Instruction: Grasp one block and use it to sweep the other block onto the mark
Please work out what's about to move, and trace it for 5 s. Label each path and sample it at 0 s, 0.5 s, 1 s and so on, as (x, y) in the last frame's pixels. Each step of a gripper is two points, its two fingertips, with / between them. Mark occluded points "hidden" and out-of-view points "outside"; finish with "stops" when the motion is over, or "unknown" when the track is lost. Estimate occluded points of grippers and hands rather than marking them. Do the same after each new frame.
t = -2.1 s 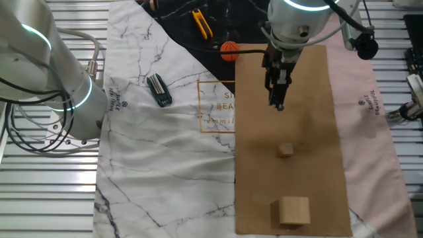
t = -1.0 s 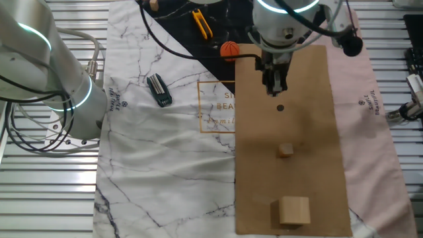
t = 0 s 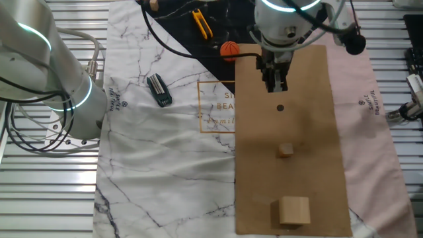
black two-finger gripper: (274, 69)/(277, 91) (274, 87)/(278, 110) (274, 109)/(279, 134) (279, 135)/(284, 164) (285, 163)/(291, 194) (293, 181)/(300, 215) (299, 184)/(307, 218) stops

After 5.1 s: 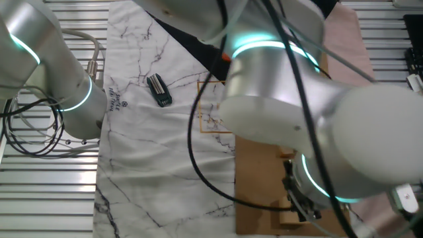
black two-finger gripper: (301, 185)/(309, 219) (299, 186)/(305, 221) (296, 190)/(304, 224) (295, 196)/(304, 229) (293, 200)/(306, 232) (292, 201)/(309, 232) (291, 202)/(313, 232) (289, 204)/(316, 230) (286, 211)/(322, 222) (285, 215)/(324, 218) (285, 216)/(325, 218)

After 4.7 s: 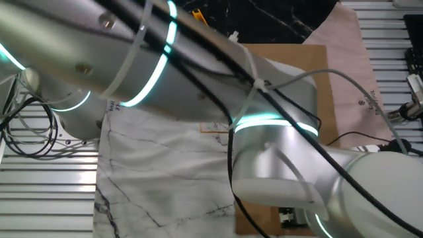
black two-finger gripper: (285, 216)/(325, 218) (286, 216)/(325, 218) (283, 214)/(323, 216) (280, 211)/(321, 213) (278, 209)/(319, 211) (275, 206)/(316, 208) (274, 205)/(315, 207) (274, 206)/(314, 208) stops

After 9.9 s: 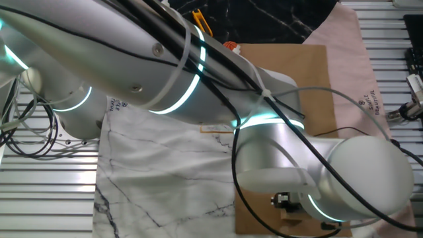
large wooden block: (295, 206) (295, 206) (295, 205) (295, 204) (295, 206) (296, 206) (296, 205) (296, 204) (296, 204) (298, 200) (299, 197)
black two-finger gripper: (280, 204)/(311, 205) (280, 204)/(311, 205) (280, 203)/(310, 205) (280, 202)/(310, 204) (280, 204)/(311, 206) (281, 206)/(311, 204) (281, 203)/(311, 203) (280, 202)/(311, 202) (281, 202)/(311, 202) (283, 198)/(314, 199) (284, 195)/(314, 196)

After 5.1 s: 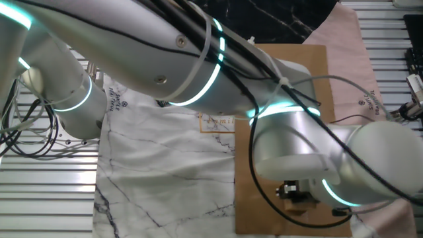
large wooden block: (299, 196) (299, 188) (296, 179) (293, 171) (291, 167) (289, 162) (288, 159) (288, 155) (288, 151) (288, 147) (288, 143)
black two-finger gripper: (284, 194)/(315, 195) (284, 185)/(314, 186) (281, 177)/(311, 178) (278, 169)/(308, 170) (276, 165)/(306, 165) (274, 160)/(304, 161) (274, 157)/(304, 157) (274, 152)/(303, 153) (274, 148)/(303, 149) (273, 144)/(302, 145) (273, 140)/(302, 141)

